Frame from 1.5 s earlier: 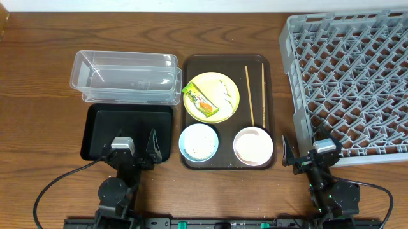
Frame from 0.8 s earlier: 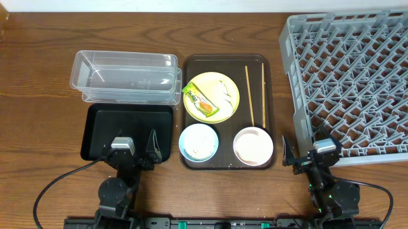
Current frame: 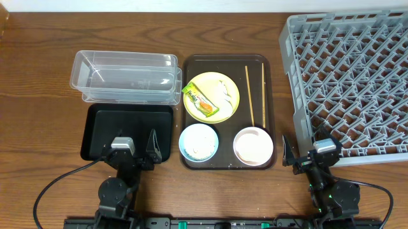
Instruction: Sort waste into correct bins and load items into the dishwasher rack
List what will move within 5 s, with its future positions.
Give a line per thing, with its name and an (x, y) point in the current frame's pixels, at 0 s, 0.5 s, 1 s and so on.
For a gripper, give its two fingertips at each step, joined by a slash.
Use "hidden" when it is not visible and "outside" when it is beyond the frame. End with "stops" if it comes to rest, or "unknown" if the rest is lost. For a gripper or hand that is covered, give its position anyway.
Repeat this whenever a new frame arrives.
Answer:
white cup: (254, 146) (254, 146) (254, 146) (254, 146) (254, 146) (246, 133) (232, 111) (219, 88) (223, 93) (232, 92) (275, 96)
robot's left gripper: (123, 125)/(155, 128) (135, 123)/(166, 132) (142, 116)/(172, 123) (165, 98)/(195, 98) (228, 134)/(252, 140) (243, 144)/(250, 146) (243, 134)/(244, 134) (207, 88)/(207, 87) (210, 92)/(210, 92) stops
robot's right gripper: (284, 136)/(319, 127) (284, 136)/(317, 127) (289, 131)/(323, 122) (275, 104)/(306, 102) (287, 105)/(315, 114) (287, 107)/(315, 117) (287, 102)/(316, 113) (262, 97)/(281, 83) (227, 110)/(234, 90) (225, 108)/(230, 92) (291, 91)/(304, 91)

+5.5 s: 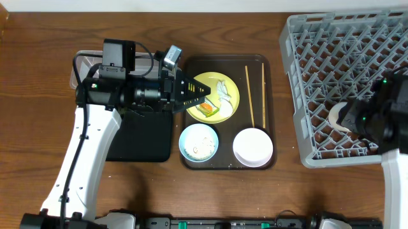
white cup: (343, 117) (324, 127) stops
blue bowl: (198, 142) (198, 142) (198, 142) (198, 142) (198, 143) (198, 143) (195, 146) (175, 128) (164, 121) (156, 118) (151, 117)
leftover rice: (200, 144) (200, 144) (200, 144) (200, 144) (199, 145) (199, 145) (196, 148) (176, 131) (161, 131) (148, 137) (142, 140)
robot's left gripper: (207, 93)/(211, 89) (206, 93)/(211, 89) (201, 112)/(219, 110) (220, 138)/(234, 139) (224, 141)/(225, 141) (222, 139)/(229, 139) (223, 145)/(223, 145) (201, 110)/(202, 110) (161, 113)/(161, 112) (147, 109)/(147, 109) (146, 108)/(146, 108)
robot's right gripper: (343, 113)/(362, 123) (317, 112)/(346, 125) (308, 83)/(339, 93) (300, 86)/(329, 95) stops

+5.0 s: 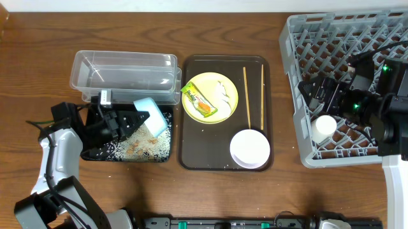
blue bowl: (151, 117) (150, 116) (156, 123) (170, 138) (196, 145) stops
green-yellow snack wrapper: (199, 100) (199, 100) (199, 100) (199, 100) (199, 100) (199, 100) (199, 100) (191, 94) (170, 80) (166, 79) (145, 83)
robot's left gripper: (146, 108)/(146, 108) (144, 107)/(144, 106) (150, 109)/(150, 109) (185, 129)/(185, 129) (213, 142)/(219, 142) (211, 97)/(230, 98) (206, 98)/(222, 98) (213, 99)/(213, 99) (177, 60)/(179, 60) (197, 60)/(214, 59) (221, 92)/(233, 94)

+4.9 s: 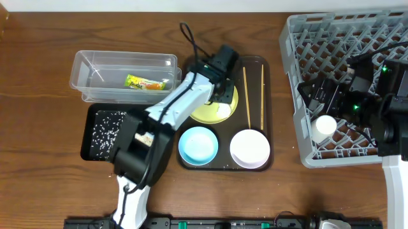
crumpled white tissue: (222, 99) (220, 104) (177, 87) (160, 81) stops
robot's left gripper: (220, 87)/(235, 90) (223, 95)/(223, 95) (169, 49)/(170, 49) (150, 59)/(174, 57) (131, 72)/(170, 75) (101, 90)/(145, 91) (91, 111)/(128, 106) (106, 130)/(138, 125) (112, 130)/(142, 126) stops
robot's right gripper: (300, 87)/(328, 96) (300, 88)/(328, 98) (300, 88)/(328, 98) (307, 88)/(338, 98) (314, 87)/(346, 99) (314, 87)/(346, 99) (314, 87)/(346, 99) (314, 87)/(346, 99) (314, 88)/(346, 99) (314, 87)/(346, 99) (257, 89)/(286, 91)

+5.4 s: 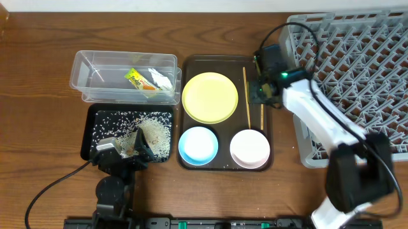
wooden chopstick: (247, 98) (252, 93) (274, 74) hidden hidden (302, 74) (302, 74) (302, 74) (302, 74) (302, 74) hidden
wooden chopstick: (262, 97) (262, 97) (262, 97) (262, 97) (262, 97) (262, 97) (262, 83) (292, 38) (297, 54) (301, 71) hidden
robot's right gripper: (251, 94)/(266, 94) (249, 104)/(251, 104) (275, 74)/(275, 74) (308, 68)/(309, 68) (276, 79)/(289, 77) (258, 103)/(270, 104) (261, 108)/(261, 108) (294, 52)/(294, 52) (302, 74)/(313, 72) (257, 105)/(269, 103) (263, 143)/(275, 141)

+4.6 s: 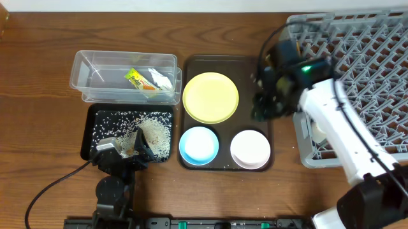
blue bowl: (198, 146) (198, 146) (198, 146) (198, 146) (198, 146) (198, 146) (199, 145) (215, 133) (231, 121) (352, 72) (377, 75)
pink bowl: (250, 149) hidden hidden hidden hidden (331, 85) (320, 98) stops
robot's right gripper: (254, 117)/(268, 114) (263, 146)/(270, 145) (275, 122)/(275, 122) (351, 65)/(351, 65) (358, 75)/(358, 75) (330, 90)/(334, 89) (249, 107)/(263, 106) (215, 139)/(228, 136) (241, 133)/(241, 133) (380, 76)/(380, 76) (388, 82)/(388, 82)

